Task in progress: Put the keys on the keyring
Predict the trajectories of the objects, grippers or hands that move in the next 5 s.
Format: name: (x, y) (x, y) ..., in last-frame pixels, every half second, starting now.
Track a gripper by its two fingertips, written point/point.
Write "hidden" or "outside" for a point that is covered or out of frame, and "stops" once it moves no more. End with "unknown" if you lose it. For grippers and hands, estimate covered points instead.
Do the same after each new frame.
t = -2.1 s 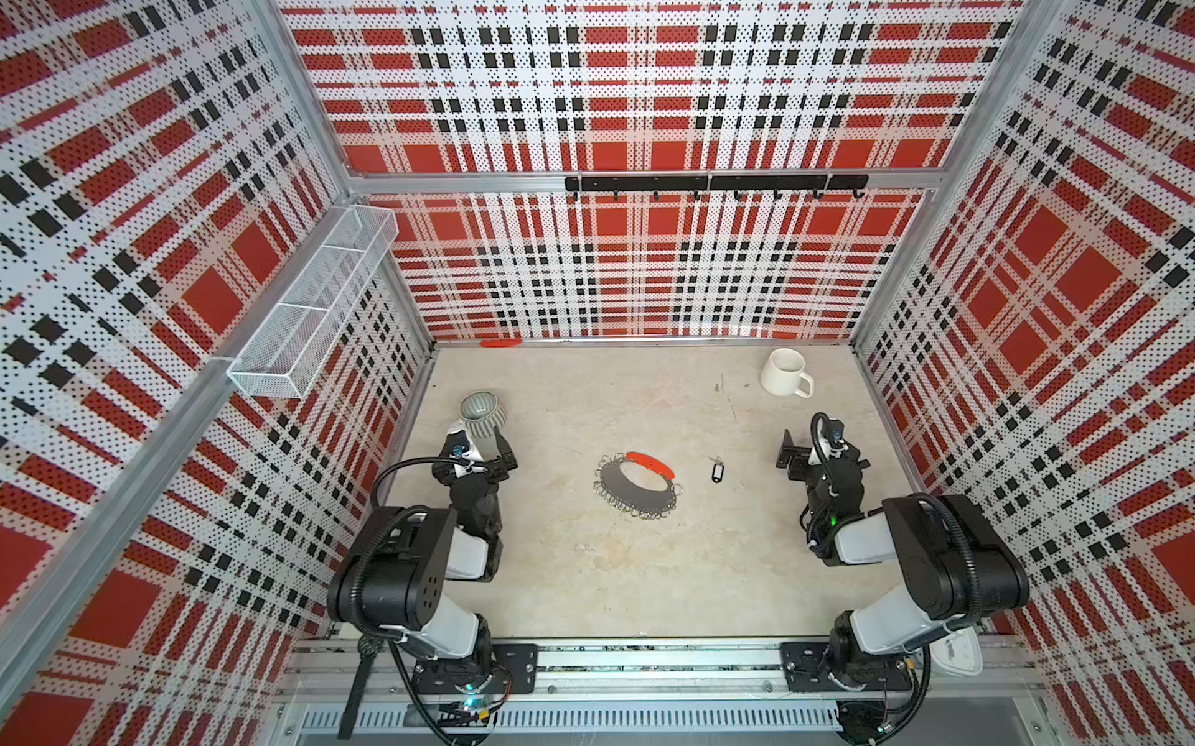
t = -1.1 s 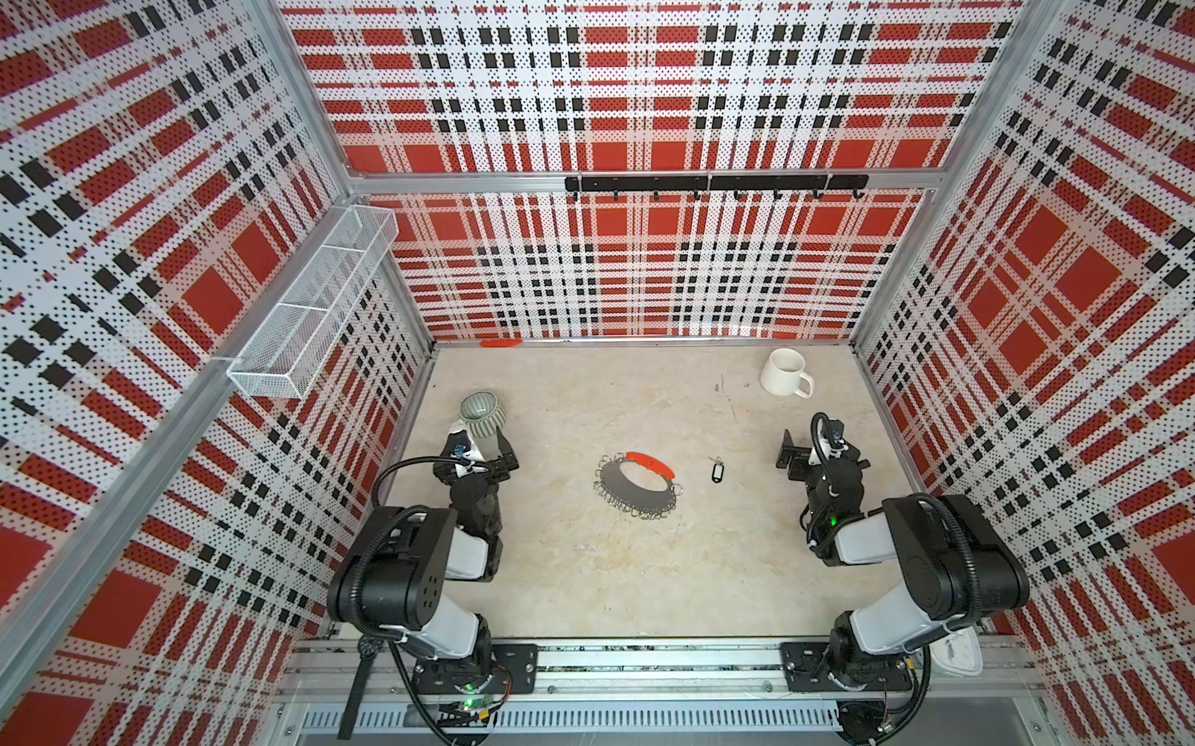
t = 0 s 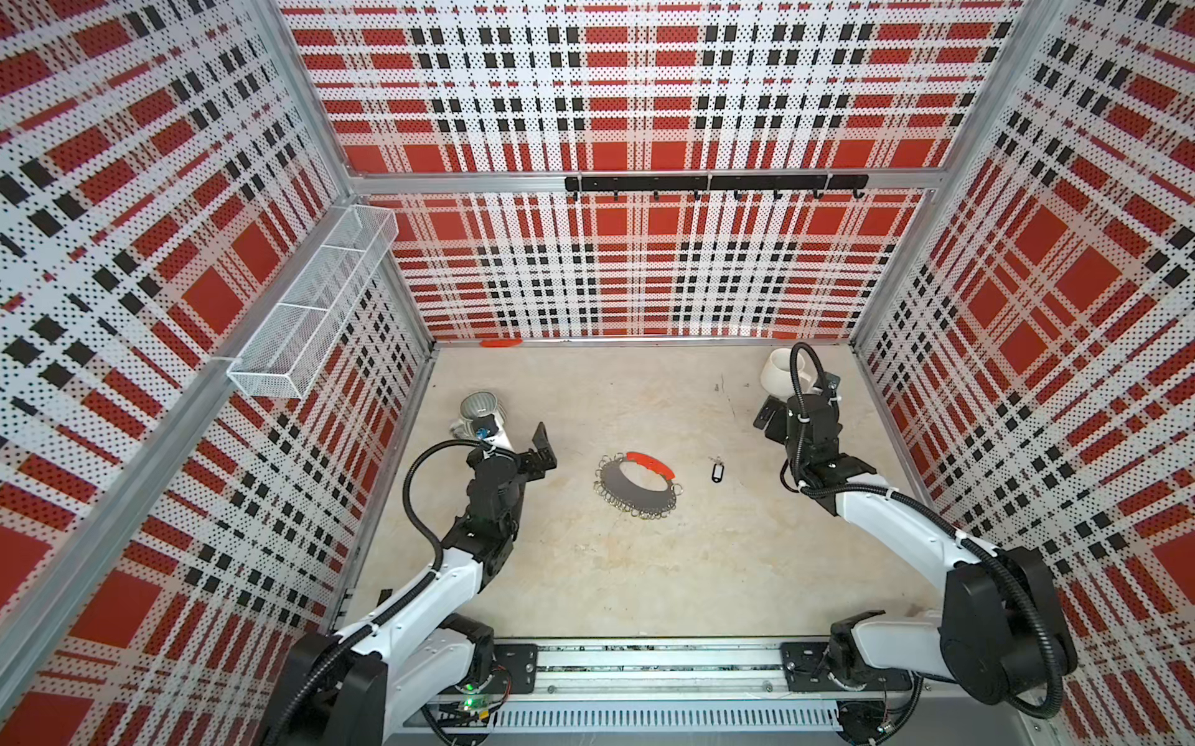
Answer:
metal keyring with red handle: (637, 485) (637, 485) (637, 485) (638, 483) (638, 482) (639, 481) (640, 480) (645, 468) (651, 463) stops
robot's left gripper: (495, 436)/(541, 425) (482, 452)/(521, 431) (463, 472)/(497, 442) stops
robot's right gripper: (769, 400)/(814, 419) (689, 471)/(711, 476) (664, 503)/(682, 508) (666, 444)/(681, 451) (660, 485)/(679, 493) (679, 495)/(697, 502) (683, 488)/(690, 490) (691, 462)/(693, 462) (688, 469)/(702, 469) (696, 464)/(703, 464) (695, 443)/(711, 443)

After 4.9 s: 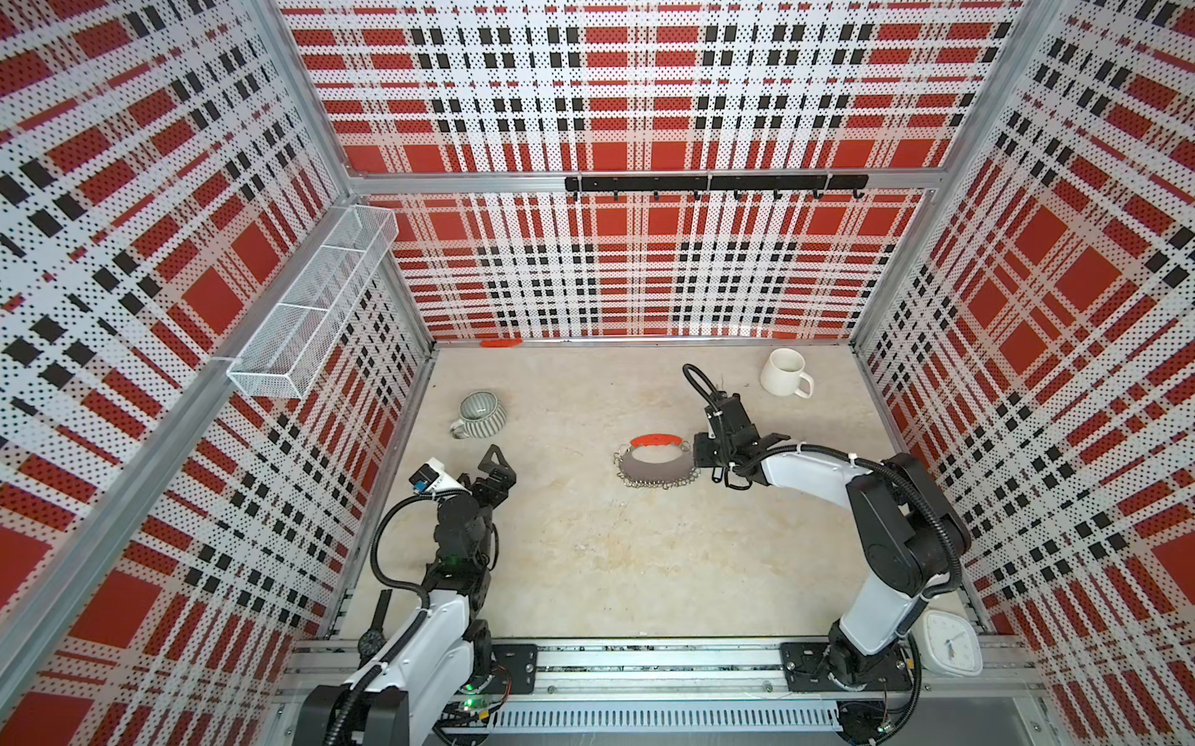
metal keyring with red handle: (655, 461) (655, 461) (655, 461) (655, 461) (657, 460) (662, 459) (647, 460) (625, 463) (635, 459) stops
robot's right gripper: (697, 446)/(709, 446) (690, 455)/(709, 452) (691, 458)/(708, 455) (690, 459)/(707, 455) (693, 459)/(702, 458) (700, 455)/(701, 455) (692, 455)/(694, 455) (664, 453)/(665, 453) (677, 456)/(681, 457) stops

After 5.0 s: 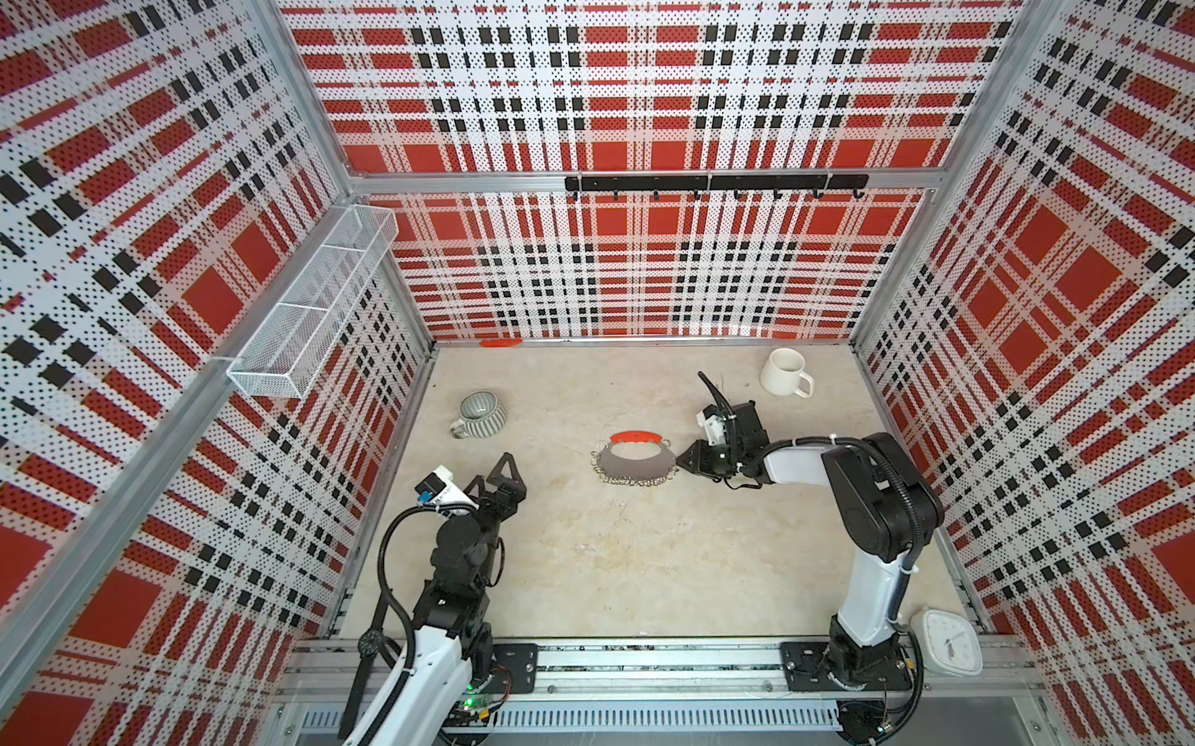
metal keyring with red handle: (635, 459) (634, 454) (628, 416) (623, 379) (628, 372) (642, 392) (643, 401) (646, 404) (647, 399) stops
robot's left gripper: (480, 478)/(509, 456) (482, 477)/(509, 456) (484, 477)/(509, 457) (494, 416)/(521, 398) (547, 360)/(577, 352) (585, 367)/(608, 368) (614, 368)/(627, 373) (628, 358)/(634, 361) (634, 352)/(638, 355) stops
robot's right gripper: (677, 462)/(683, 463) (677, 461)/(680, 462) (674, 456)/(675, 456) (642, 365)/(643, 365) (659, 350)/(660, 350) (662, 391)/(663, 390) (650, 361)/(650, 361) (647, 357)/(647, 356) stops

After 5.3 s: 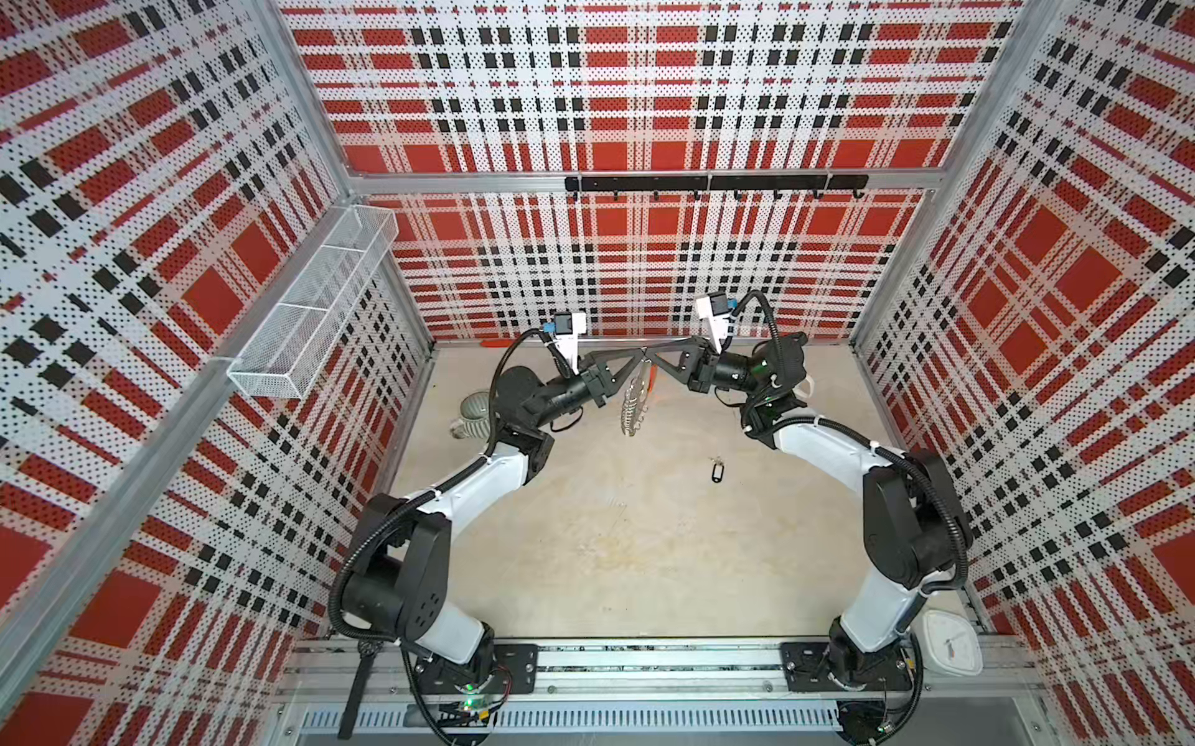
metal keyring with red handle: (639, 395) (642, 399) (646, 396) (652, 400) (660, 406) (665, 400) (665, 401) (659, 395) stops
robot's left gripper: (641, 352)/(642, 353) (639, 354)/(640, 355) (644, 357)/(644, 357) (656, 346)/(657, 347) (655, 364)/(656, 364) (659, 367)/(660, 367) (661, 369)/(661, 369) (652, 353)/(664, 360) (627, 352)/(637, 355) (645, 354)/(653, 357) (651, 352)/(654, 354)
robot's right gripper: (648, 351)/(647, 350) (672, 347)/(673, 342) (690, 336)/(704, 334) (670, 359)/(678, 352) (675, 364)/(678, 358) (666, 370)/(668, 366) (664, 369)/(664, 368) (662, 361)/(662, 360) (671, 341)/(671, 340) (663, 345)/(663, 345) (660, 349)/(660, 349)

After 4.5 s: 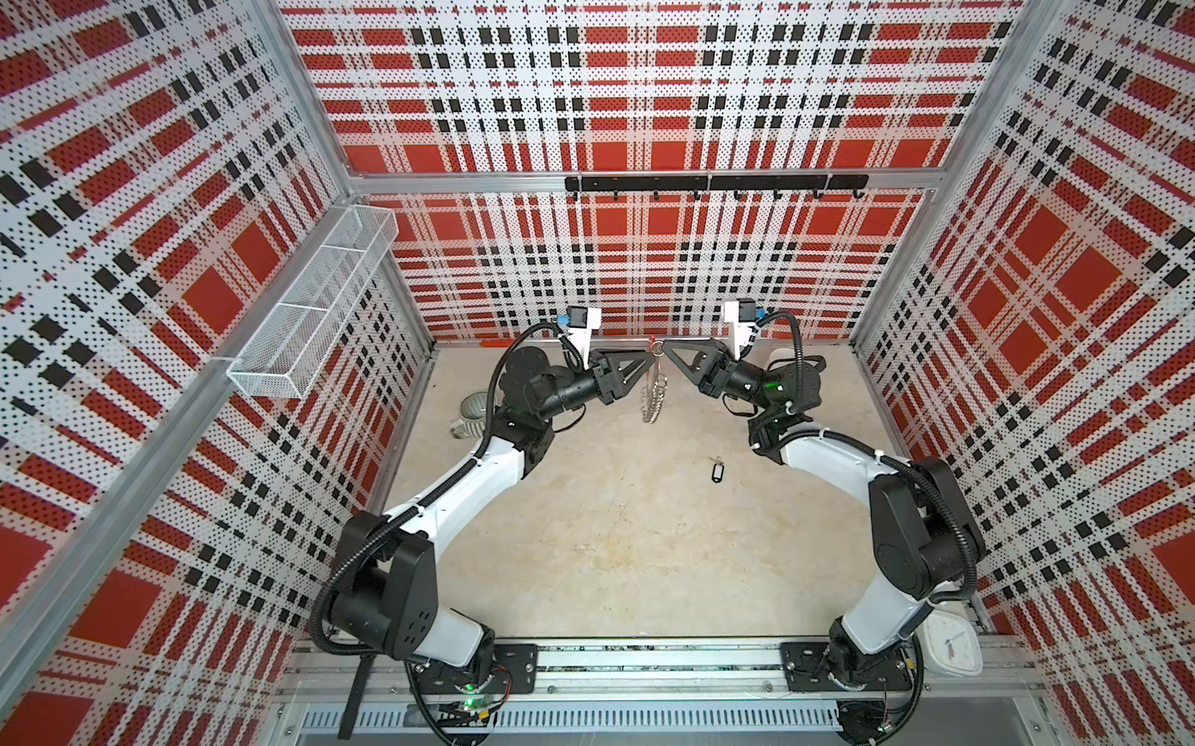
metal keyring with red handle: (654, 382) (657, 390) (655, 403) (648, 403) (652, 403) (661, 412) (668, 422) (664, 417) (661, 411) (659, 407) (657, 399)
robot's left gripper: (645, 354)/(653, 357) (651, 352)/(654, 354) (655, 356)/(656, 356) (653, 375)/(654, 375) (664, 381)/(664, 382) (665, 383)/(665, 383) (666, 383)/(666, 384) (667, 383)/(667, 384) (668, 382)/(668, 383) (668, 375)/(669, 376) (619, 355)/(628, 358)
robot's right gripper: (663, 345)/(663, 345) (660, 349)/(660, 349) (664, 354)/(664, 349) (680, 368)/(688, 361) (666, 380)/(669, 374) (666, 380)/(668, 377) (666, 382)/(668, 379) (673, 386)/(675, 381) (672, 381)/(673, 380) (672, 375)/(672, 375) (675, 362)/(675, 361)

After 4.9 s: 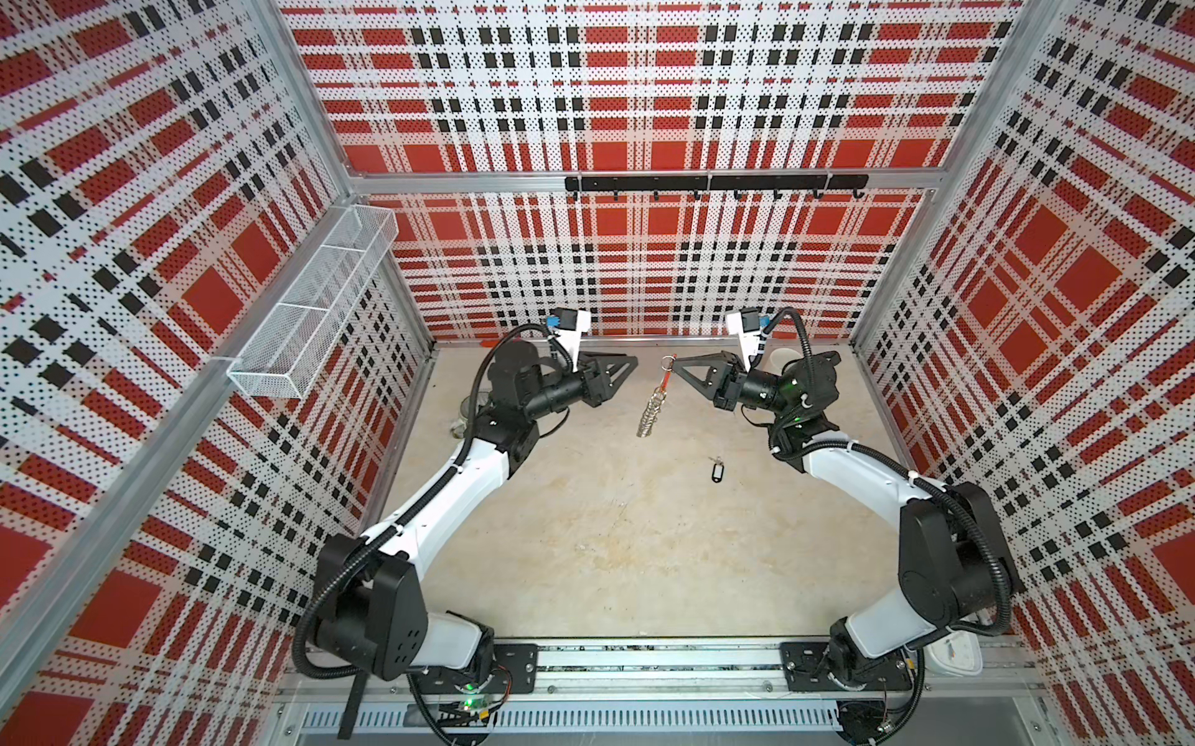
robot's left gripper: (628, 358)/(638, 362) (645, 356)/(653, 361) (655, 358)/(663, 364) (661, 362)/(661, 363) (659, 373)/(659, 374) (660, 383)/(661, 383) (666, 382)/(667, 382) (668, 381)/(669, 381) (664, 372)/(671, 377) (633, 369)/(641, 372) (650, 362)/(657, 367)

